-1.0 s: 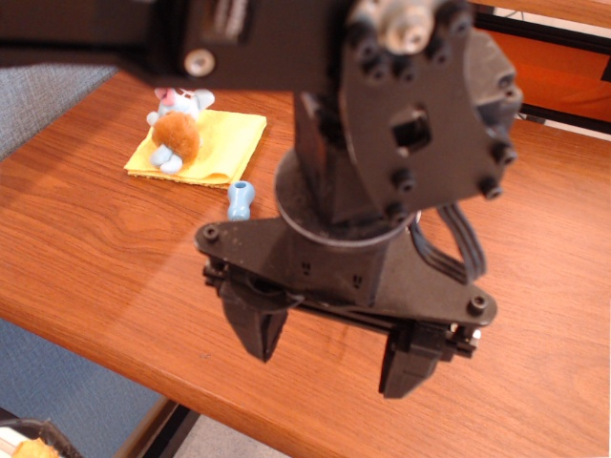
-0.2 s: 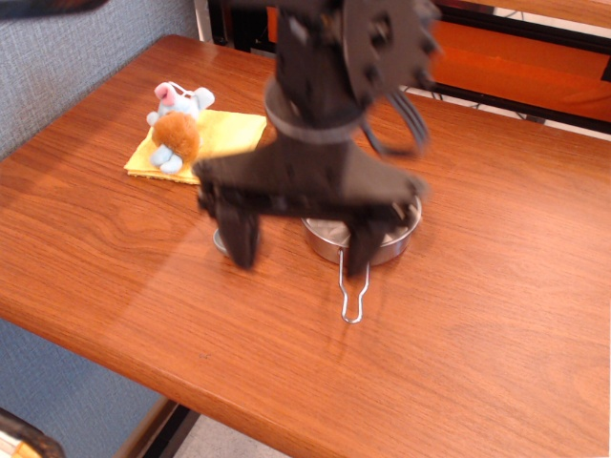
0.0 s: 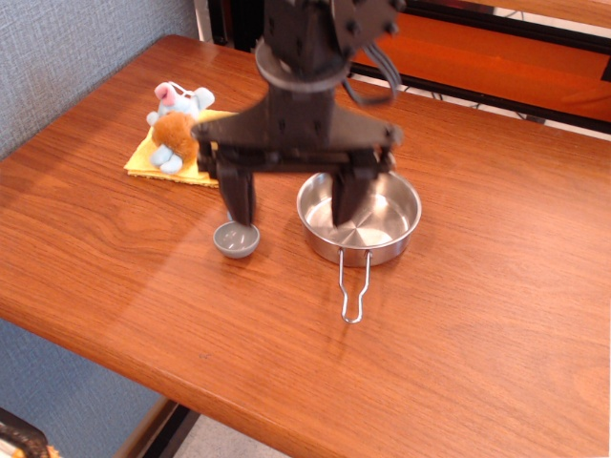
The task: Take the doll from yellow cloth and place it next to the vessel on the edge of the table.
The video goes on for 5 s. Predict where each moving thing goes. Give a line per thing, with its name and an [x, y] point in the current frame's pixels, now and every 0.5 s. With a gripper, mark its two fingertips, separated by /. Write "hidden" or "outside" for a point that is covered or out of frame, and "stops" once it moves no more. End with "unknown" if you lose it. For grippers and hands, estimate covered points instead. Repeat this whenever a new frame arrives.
blue and brown plush doll: [178, 128] [178, 128] [178, 128] [178, 129] [179, 129] [176, 111] [173, 93] [232, 93] [347, 166] [476, 286] [533, 379]
black robot gripper: [244, 225]/[340, 225] [208, 154]/[287, 147] [168, 125]/[235, 114] [153, 132]/[217, 125] [148, 139]/[209, 134] [150, 117]/[201, 112] [152, 94]/[194, 91] [210, 92]/[255, 90] [319, 168]/[370, 166] [451, 285]/[509, 291] [505, 381]/[568, 392]

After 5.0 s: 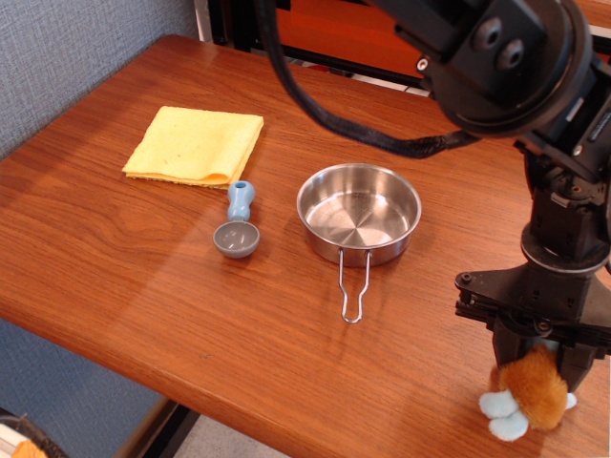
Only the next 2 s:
blue and brown plush doll: [533, 379] [517, 378] [502, 378] stops
black robot gripper: [505, 381]/[568, 392] [478, 355]/[559, 372] [451, 330]/[550, 351] [439, 237]/[537, 248] [429, 150]/[516, 149]

